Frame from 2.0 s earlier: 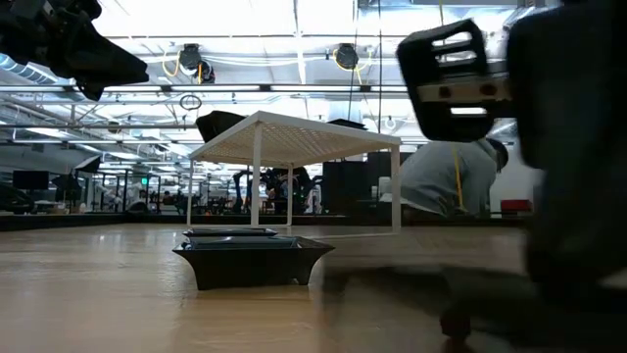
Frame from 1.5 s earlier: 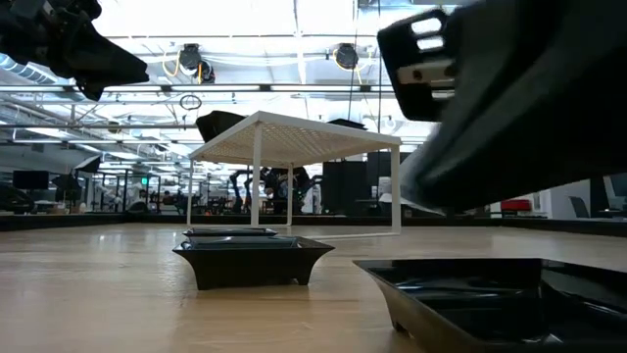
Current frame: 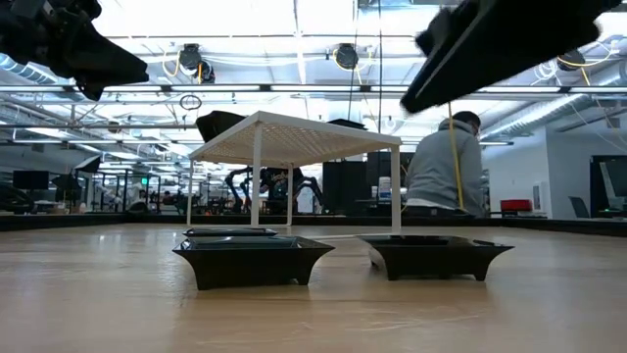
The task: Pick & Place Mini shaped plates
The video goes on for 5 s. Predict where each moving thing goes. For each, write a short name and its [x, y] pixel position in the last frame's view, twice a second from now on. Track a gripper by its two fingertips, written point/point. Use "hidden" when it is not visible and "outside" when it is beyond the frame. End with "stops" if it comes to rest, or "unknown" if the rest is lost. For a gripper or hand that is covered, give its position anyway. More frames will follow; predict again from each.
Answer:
black square mini plate: [435, 257] [435, 257] [439, 251] [447, 232] [420, 258] [427, 258] [416, 230] [376, 159] [336, 88] [337, 101] [339, 113]
robot's right gripper: [430, 90]/[419, 96] [435, 204]/[421, 207] [432, 202]/[418, 208] [435, 222]/[418, 225] [420, 202]/[410, 205] [428, 215]/[413, 219] [429, 223]/[425, 223] [418, 217]/[418, 217] [368, 82]/[368, 82] [353, 34]/[353, 34] [362, 96]/[362, 96]

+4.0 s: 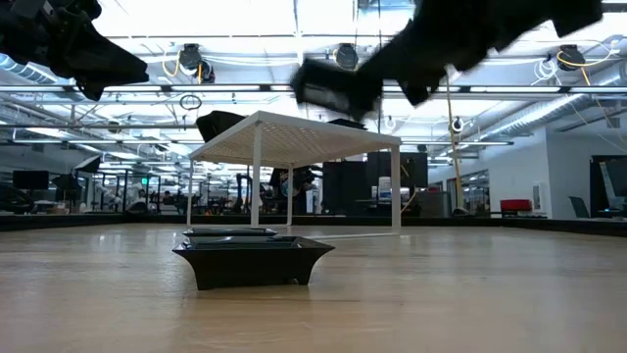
black square mini plate: [336, 88] [337, 101] [339, 113] [344, 124] stops
robot's left gripper: [152, 76]/[148, 67] [152, 76]/[148, 67] [152, 76]/[148, 67] [152, 76]/[148, 67] [152, 76]/[148, 67] [152, 76]/[148, 67] [152, 76]/[148, 67] [157, 50]/[154, 38] [161, 53]/[158, 37] [201, 131]/[191, 107] [230, 228]/[226, 212]
robot's right gripper: [368, 82]/[368, 82] [353, 34]/[353, 34] [362, 96]/[362, 96] [360, 99]/[361, 101] [350, 49]/[352, 56] outside [425, 15]/[420, 23] [433, 20]/[428, 26] [428, 39]/[426, 44] stops

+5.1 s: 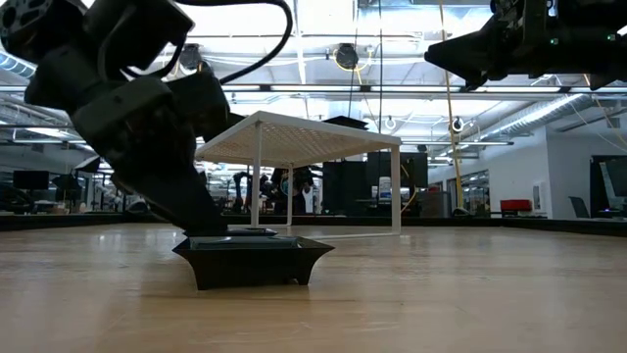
black square mini plate: [230, 241] [230, 241] [222, 241] [242, 190] [295, 57] [313, 60] [317, 73] [319, 73] [322, 74] [323, 77] [325, 80]
robot's left gripper: [228, 241]/[224, 230] [230, 237]/[226, 231] [226, 239]/[225, 237] [243, 198]/[243, 197] [282, 55]/[282, 55] [308, 42]/[308, 43] [313, 61]/[313, 61] [314, 60]/[314, 60] [317, 58]/[318, 58] [322, 48]/[324, 50] [300, 10]/[311, 8]
robot's right gripper: [427, 41]/[425, 47] [428, 43]/[426, 49] [430, 52]/[428, 58] [430, 53]/[428, 58] [426, 46]/[425, 52] [382, 46]/[386, 57] [343, 62]/[349, 69] [341, 59]/[345, 65] [340, 73]/[342, 76] [340, 74]/[340, 75] [328, 90]/[328, 90]

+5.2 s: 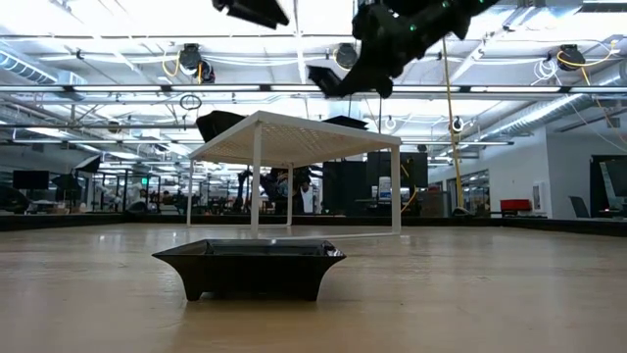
black square mini plate: [326, 81] [335, 100] [340, 112] [343, 121] [345, 121] [353, 124] stops
black square mini plate: [251, 268] [251, 268] [251, 268] [251, 268] [251, 268] [251, 268] [251, 268] [252, 268] [237, 272] [266, 76] [290, 34]
robot's left gripper: [279, 24]/[290, 20] [270, 47]/[279, 46] [270, 48]/[279, 46] [273, 52]/[279, 45] [278, 151]/[256, 138] [300, 165]/[266, 140] [277, 195]/[244, 185] [273, 251]/[247, 257] [246, 258]/[244, 258] [263, 80]/[262, 80] [278, 19]/[278, 19]
robot's right gripper: [338, 90]/[338, 90] [354, 105]/[354, 105] [353, 108]/[353, 110] [348, 74]/[350, 82] [350, 17]/[350, 26] [349, 2]/[347, 13] outside outside outside outside [343, 18]/[343, 24]

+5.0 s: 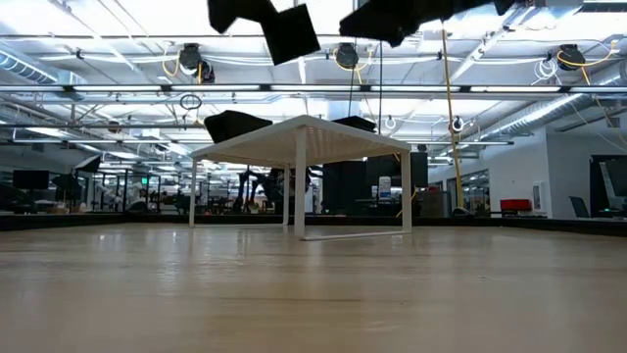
black square mini plate: [290, 34] [298, 60] [298, 61] [302, 61] [313, 62] [333, 73] [349, 85] [353, 98] [349, 114] [352, 123] [352, 123]
robot's left gripper: [278, 19]/[278, 19] [289, 43]/[289, 43] [289, 45]/[290, 46] [301, 41]/[302, 43] outside [248, 35]/[251, 28] [248, 49]/[251, 45] [249, 48]/[252, 44] [249, 48]/[252, 44] [249, 48]/[252, 44] outside
robot's right gripper: [343, 18]/[343, 24] [322, 52]/[327, 59] [319, 62]/[324, 63] [322, 63]/[322, 63] [323, 62]/[323, 62] [336, 59]/[336, 59] [362, 89]/[362, 89] [361, 99]/[361, 99] [359, 97]/[359, 101] [353, 96]/[354, 99] [381, 33]/[383, 40]

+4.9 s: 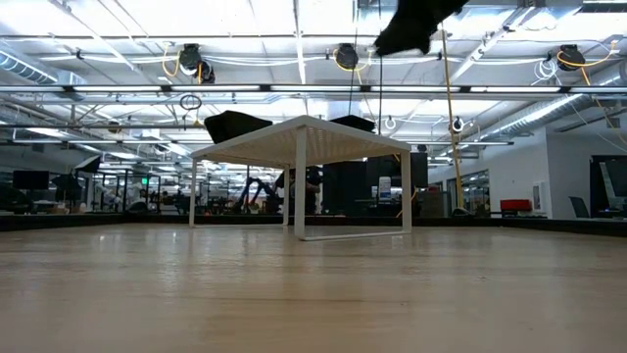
robot's left gripper: [205, 1]/outside outside outside outside [153, 49]/[130, 26] [152, 48]/[131, 25] [140, 61]/[117, 41] [143, 68]/[123, 49] [143, 73]/[123, 54] [145, 75]/[126, 57] [145, 75]/[126, 58]
robot's right gripper: [365, 50]/[368, 56] [448, 8]/[447, 16] [461, 64]/[459, 74] [464, 67]/[461, 76] [467, 54]/[462, 65] [467, 55]/[463, 66] [463, 73]/[460, 83] [462, 92]/[464, 97] [481, 80]/[484, 84] [495, 81]/[489, 87] [501, 77]/[492, 81]

